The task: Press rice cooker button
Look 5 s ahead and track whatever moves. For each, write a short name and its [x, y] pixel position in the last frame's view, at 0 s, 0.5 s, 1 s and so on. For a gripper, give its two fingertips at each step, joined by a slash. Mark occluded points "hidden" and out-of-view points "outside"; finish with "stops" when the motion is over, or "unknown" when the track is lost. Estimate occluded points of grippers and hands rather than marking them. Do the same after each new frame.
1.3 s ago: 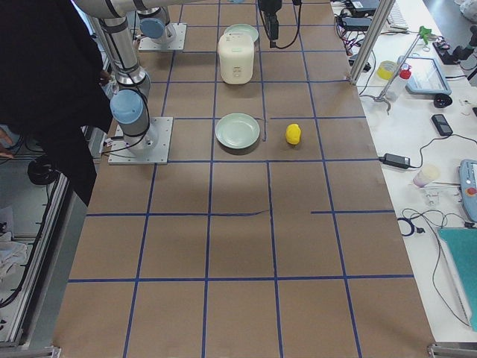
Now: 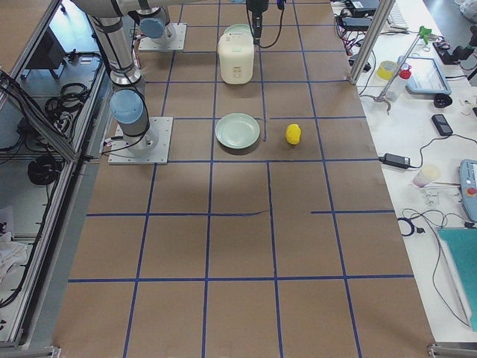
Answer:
cream rice cooker: [236, 58] [236, 58] [236, 58] [236, 58] [236, 58] [236, 58] [236, 58] [236, 58] [236, 57] [236, 52] [236, 46]
black robot gripper: [256, 45]/[256, 43] [246, 44]/[246, 42] [239, 44]/[239, 42] [240, 46]/[240, 45] [240, 48]/[240, 47] [239, 50]/[239, 48] [238, 50]/[238, 49] [236, 51]/[236, 49] [238, 49]/[238, 48] [248, 47]/[248, 46] [260, 45]/[260, 44]

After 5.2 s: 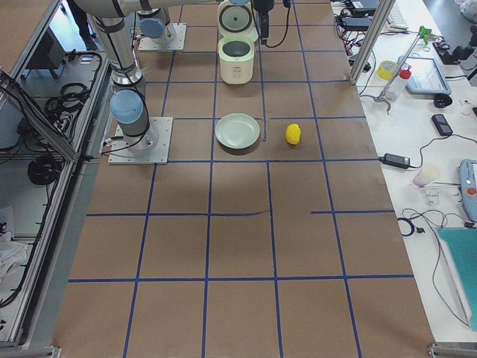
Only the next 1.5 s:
black robot gripper: [264, 45]/[264, 43] [269, 45]/[269, 44] [273, 45]/[273, 44] [276, 46]/[276, 44]

